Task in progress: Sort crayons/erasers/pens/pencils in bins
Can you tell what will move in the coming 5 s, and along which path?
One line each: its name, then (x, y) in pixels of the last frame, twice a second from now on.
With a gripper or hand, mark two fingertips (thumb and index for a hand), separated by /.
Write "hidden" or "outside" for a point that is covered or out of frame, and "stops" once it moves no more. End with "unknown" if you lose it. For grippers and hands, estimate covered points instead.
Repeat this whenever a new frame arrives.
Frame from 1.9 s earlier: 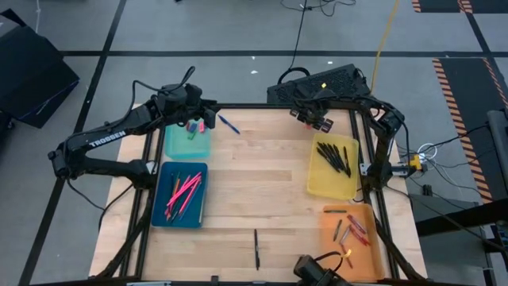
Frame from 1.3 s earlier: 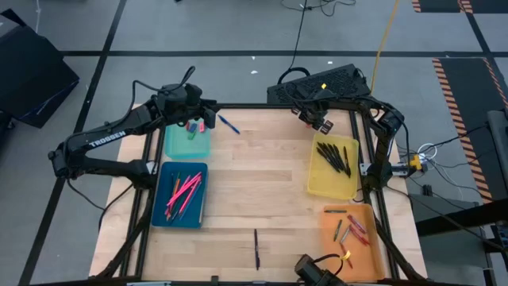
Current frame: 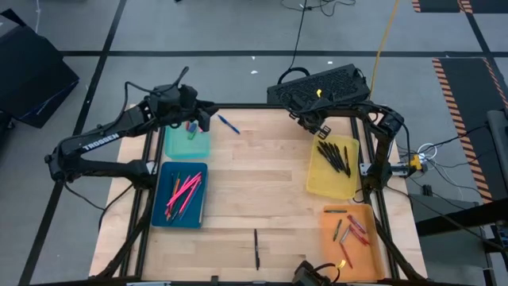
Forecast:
red eraser: hidden hidden hidden (283, 137) (280, 139) (277, 141) hidden hidden hidden (245, 129) (244, 133)
robot's left gripper: (214, 103)/(219, 108) (210, 102)/(215, 108) (204, 98)/(208, 106) (209, 105)/(212, 112) (210, 112)/(213, 118) (211, 110)/(213, 116) (214, 120)/(216, 127) (214, 121)/(216, 128) (208, 121)/(211, 127) (229, 126)/(232, 127) (242, 136)/(246, 137)
robot's right gripper: (308, 128)/(311, 130) (308, 127)/(310, 129) (296, 127)/(299, 128) (274, 162)/(275, 162) (275, 139)/(282, 140) (275, 137)/(282, 136) (272, 140)/(280, 140) (275, 140)/(280, 140) (272, 130)/(275, 130) (247, 135)/(248, 132) (246, 136)/(248, 133)

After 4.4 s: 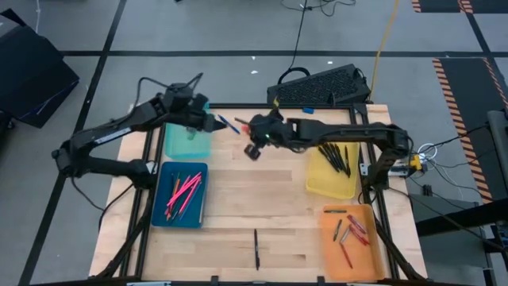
red eraser: (245, 129) (245, 132) (243, 137) hidden hidden hidden hidden hidden hidden hidden (198, 134)
robot's left gripper: (222, 125)/(226, 126) (242, 136)/(245, 136) (244, 135)/(246, 135) (245, 136)/(246, 136) (235, 125)/(236, 125) (193, 113)/(194, 114) (193, 129)/(199, 130) (189, 130)/(203, 132) (186, 129)/(201, 130) stops
robot's right gripper: (249, 132)/(251, 129) (248, 136)/(249, 133) (246, 140)/(247, 137) (245, 138)/(247, 135) (243, 140)/(247, 133) (245, 144)/(251, 134) (268, 121)/(277, 116) (286, 112)/(296, 111) (293, 105)/(309, 108) stops

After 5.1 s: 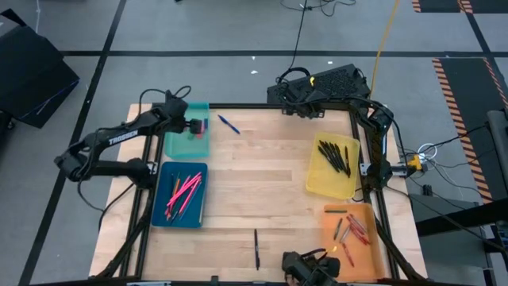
blue eraser: hidden hidden hidden (308, 110) (306, 110) (305, 110) (292, 113) (275, 117) (259, 120) hidden hidden
orange bin with crayons: (352, 242) (351, 239) (351, 239) (351, 239) (350, 239) (346, 241) (344, 242) stops
human hand: (288, 277)/(298, 277) (289, 276)/(299, 277) outside (302, 273)/(313, 265) (299, 267)/(309, 258) (297, 269)/(307, 260) outside outside outside outside outside
robot's left gripper: (183, 124)/(198, 126) (183, 121)/(197, 123) (183, 122)/(197, 124) (185, 120)/(199, 122) (185, 123)/(199, 123) (185, 122)/(199, 123) (185, 123)/(199, 123) (188, 124)/(201, 125) (213, 138)/(218, 134) (230, 130)/(230, 124) (245, 139)/(247, 133)
robot's right gripper: (294, 109)/(309, 111) (293, 107)/(308, 109) (305, 114)/(320, 116) (303, 110)/(318, 111) (297, 110)/(312, 110) (298, 112)/(309, 112) (296, 114)/(304, 113) (289, 109)/(298, 107) (257, 121)/(260, 111) (247, 136)/(249, 126) (246, 137)/(248, 128)

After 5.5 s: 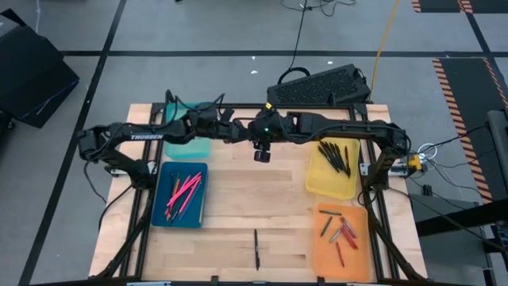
blue eraser: hidden hidden hidden (233, 122) hidden hidden (191, 134) (191, 134) (191, 134) (191, 134) hidden
robot's left gripper: (253, 137)/(257, 135) (255, 133)/(256, 132) (253, 129)/(253, 129) (206, 121)/(207, 121) (190, 129)/(192, 129) (178, 130)/(189, 134) (172, 119)/(186, 122) (173, 121)/(186, 124) (168, 117)/(182, 122) (173, 116)/(187, 121) (182, 118)/(195, 124)
robot's right gripper: (249, 139)/(251, 130) (250, 139)/(252, 130) (249, 142)/(252, 130) (263, 151)/(267, 137) (251, 141)/(257, 129) (224, 142)/(232, 134) (216, 143)/(224, 135) (222, 140)/(232, 133) (227, 133)/(237, 128) (234, 129)/(243, 126) (237, 137)/(240, 135)

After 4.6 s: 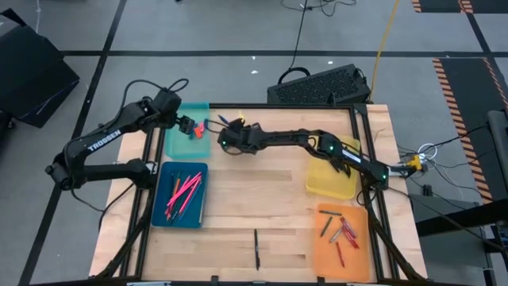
robot's left gripper: (174, 116)/(188, 122) (183, 120)/(196, 125) (181, 121)/(193, 125) (186, 120)/(197, 124) (193, 124)/(203, 127) (193, 126)/(204, 129) (194, 132)/(204, 137) (192, 136)/(202, 141) stops
robot's right gripper: (234, 131)/(242, 128) (234, 140)/(235, 139) (224, 132)/(225, 131) (226, 120)/(232, 119) (227, 132)/(232, 129) (231, 139)/(233, 138) (225, 135)/(230, 133) (227, 135)/(228, 134) (240, 161)/(241, 160) (268, 188)/(269, 186) (257, 185)/(263, 177)

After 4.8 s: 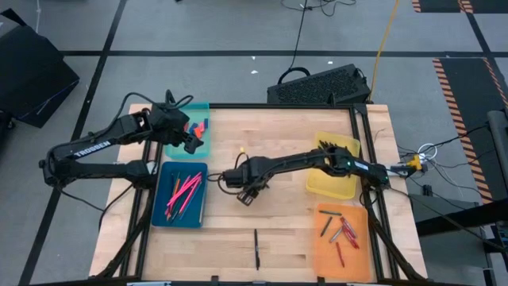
blue pen: hidden hidden hidden (226, 173) (265, 152) hidden hidden hidden (339, 171) stops
robot's left gripper: (193, 137)/(203, 143) (194, 138)/(204, 144) (187, 135)/(197, 140) (197, 155)/(200, 165) (212, 155)/(215, 163) (213, 156)/(214, 167) (212, 155)/(213, 167) (214, 160)/(212, 173) (213, 168)/(208, 181) (212, 171)/(207, 184) (214, 159)/(212, 172)
robot's right gripper: (256, 189)/(261, 182) (265, 190)/(269, 185) (267, 186)/(268, 185) (238, 189)/(238, 187) (259, 158)/(260, 157) (330, 161)/(332, 160) (337, 171)/(340, 170) (324, 169)/(332, 168) (279, 186)/(285, 184) (241, 232)/(247, 228) (251, 236)/(259, 235)

